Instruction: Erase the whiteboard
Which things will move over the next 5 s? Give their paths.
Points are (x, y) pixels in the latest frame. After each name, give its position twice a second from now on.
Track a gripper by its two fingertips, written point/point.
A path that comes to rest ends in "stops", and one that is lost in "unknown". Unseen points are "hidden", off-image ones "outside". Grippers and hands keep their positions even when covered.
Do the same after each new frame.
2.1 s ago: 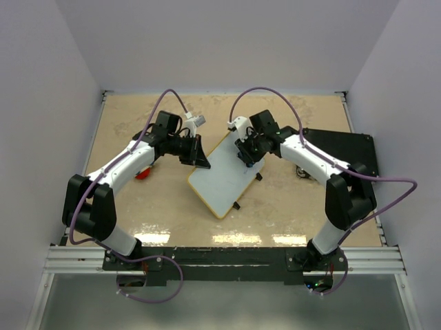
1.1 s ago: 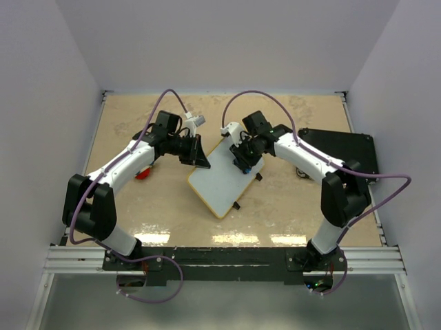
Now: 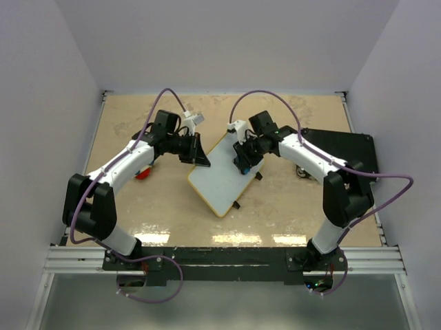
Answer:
blue bone-shaped eraser: (242, 166) (238, 133) (215, 159) (234, 153) (242, 172) (244, 175) (241, 173) (228, 174) (209, 162) (211, 165) (208, 196)
robot's left gripper: (209, 164)/(210, 164) (209, 164)/(209, 164) (209, 165)/(209, 165) (209, 165)/(209, 165) (209, 165)/(209, 165) (205, 157)/(212, 159) (211, 150)/(218, 151) (220, 148)/(220, 148) stops
robot's right gripper: (241, 166)/(244, 164) (236, 135)/(239, 133) (214, 161)/(216, 158) (238, 150)/(242, 147) (242, 174)/(245, 172) (242, 175)/(245, 173) (239, 174)/(242, 171) (228, 177)/(230, 174) (210, 163)/(213, 160) (211, 167)/(214, 164) (209, 198)/(211, 194)

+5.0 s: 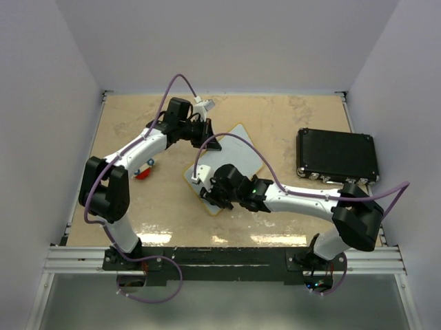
yellow-framed whiteboard: (223, 170) (221, 167) (216, 165) stops
blue bone-shaped eraser: (208, 197) (218, 193) (221, 185) (218, 186) (223, 181) (211, 186) (219, 176) (244, 153) (228, 151) (205, 171) (219, 170)
robot's left gripper: (220, 148)/(221, 148) (216, 146)/(216, 146) (210, 143)/(210, 143) (211, 144)/(211, 144) (210, 143)/(210, 143) (210, 143)/(210, 143) (210, 143)/(210, 143) (210, 144)/(210, 144) (210, 144)/(210, 144) (211, 144)/(211, 144) (203, 144)/(216, 146)
robot's right gripper: (209, 198)/(211, 194) (220, 193)/(222, 189) (227, 181)/(230, 177) (212, 192)/(214, 188) (225, 181)/(228, 178) (207, 190)/(210, 187) (211, 184)/(214, 181) (247, 153)/(251, 152) (225, 154)/(228, 152) (200, 175)/(203, 172) (219, 173)/(222, 170)

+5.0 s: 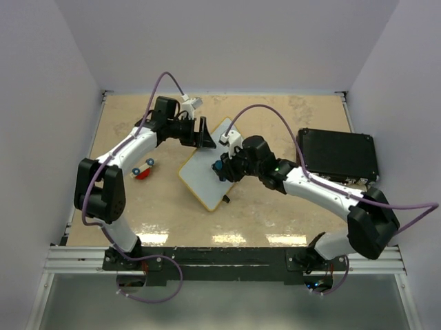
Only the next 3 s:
blue bone-shaped eraser: (219, 170) (243, 175) (258, 190) (259, 209) stops
robot's left gripper: (203, 144)/(216, 146) (173, 114)/(189, 120) (170, 121)/(185, 135) (193, 148)/(200, 172) (192, 131)/(203, 153) (127, 93)/(148, 98) (116, 150)/(135, 149)
robot's right gripper: (219, 173)/(222, 170) (246, 178)/(248, 175) (262, 194)/(263, 190) (264, 201)/(269, 187) (256, 170)/(268, 150) (296, 107)/(320, 100) (298, 147)/(320, 145)

